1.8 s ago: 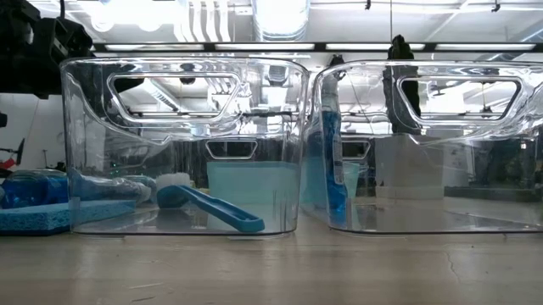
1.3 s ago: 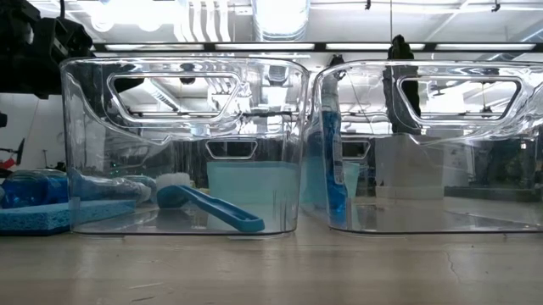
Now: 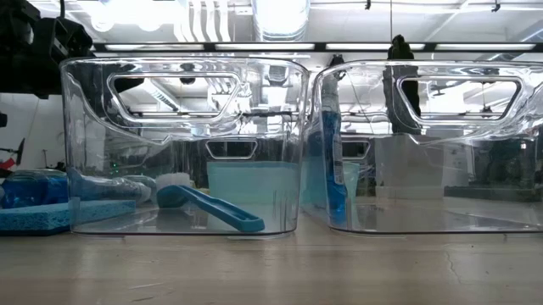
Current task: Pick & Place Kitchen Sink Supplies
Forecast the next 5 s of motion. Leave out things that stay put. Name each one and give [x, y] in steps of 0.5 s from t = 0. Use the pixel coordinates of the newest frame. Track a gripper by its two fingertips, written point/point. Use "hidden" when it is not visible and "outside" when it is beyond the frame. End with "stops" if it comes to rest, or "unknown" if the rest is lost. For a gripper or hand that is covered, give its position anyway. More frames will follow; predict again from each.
green dish brush with white bristles: hidden hidden hidden [229, 33] [238, 74] [234, 96] [243, 112] [245, 139] [243, 172] [241, 195] [241, 195]
robot's right gripper: outside outside [232, 9]/[237, 14] [229, 57]/[236, 62] [225, 92]/[235, 96] [210, 110]/[220, 115] [223, 121]/[235, 126] [228, 138]/[247, 145] [186, 74]/[205, 87] [177, 30]/[186, 40] [207, 14]/[209, 16]

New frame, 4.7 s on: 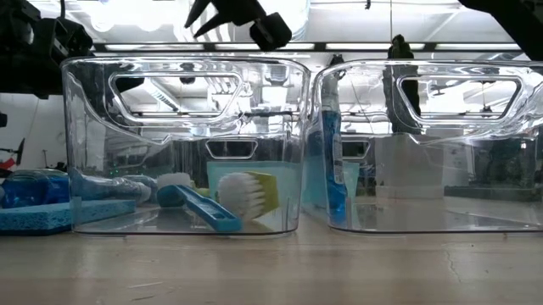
robot's right gripper: [187, 26]/[193, 33] [223, 3]/[223, 4] [265, 0]/[265, 1] [273, 28]/[276, 30] [282, 64]/[293, 69] [278, 105]/[293, 108] [275, 141]/[289, 142] [278, 153]/[292, 154] [286, 153]/[299, 153] [292, 158]/[306, 159] [299, 177]/[315, 177]

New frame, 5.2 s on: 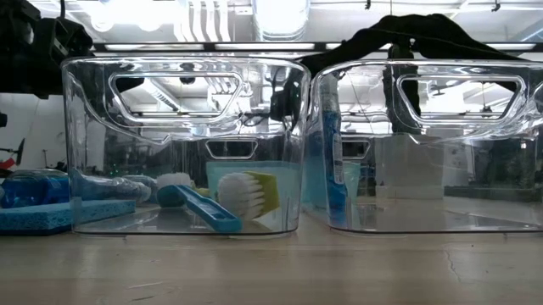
robot's right gripper: [304, 182]/[319, 181] [308, 183]/[323, 182] [315, 184]/[329, 182] [320, 190]/[332, 188] [307, 188]/[315, 189] [305, 189]/[313, 189] [308, 198]/[317, 198] [312, 198]/[312, 198] [304, 182]/[304, 182] [303, 182]/[308, 182] [302, 185]/[320, 186]

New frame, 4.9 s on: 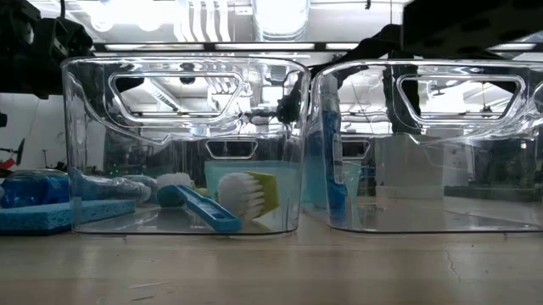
blue sponge: hidden hidden hidden hidden hidden hidden hidden [269, 122] [274, 148] [275, 171] hidden
robot's right gripper: [300, 183]/[316, 184] [312, 189]/[329, 189] [316, 197]/[332, 197] [321, 197]/[322, 197] [309, 181]/[309, 181] [290, 153]/[291, 153] [277, 127]/[277, 127] [283, 126]/[283, 126] [294, 154]/[294, 154] [298, 178]/[298, 178] [304, 193]/[304, 193]

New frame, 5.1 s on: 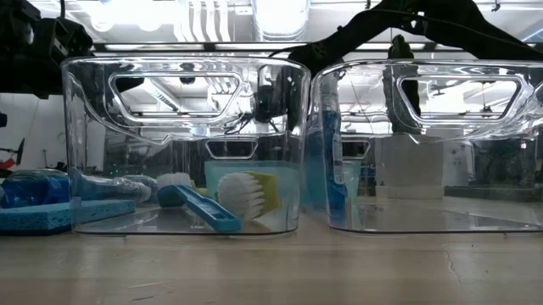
robot's right gripper: [303, 193]/[303, 193] [300, 193]/[303, 193] [274, 173]/[288, 176] [241, 137]/[253, 143] [247, 146]/[256, 151] [247, 161]/[264, 168] [255, 177]/[278, 184] [255, 179]/[276, 187] [256, 186]/[279, 194] [254, 186]/[276, 197] [254, 188]/[272, 198]

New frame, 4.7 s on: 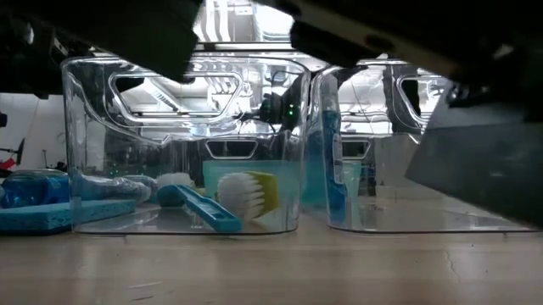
robot's right gripper: [253, 184]/[273, 195] [256, 189]/[272, 198] [262, 193]/[273, 198] [261, 191]/[268, 194] [261, 190]/[261, 190] [260, 180]/[260, 180] [257, 166]/[257, 167] [259, 159]/[259, 159] [263, 166]/[267, 167] [265, 182]/[279, 188] [265, 187]/[278, 193]

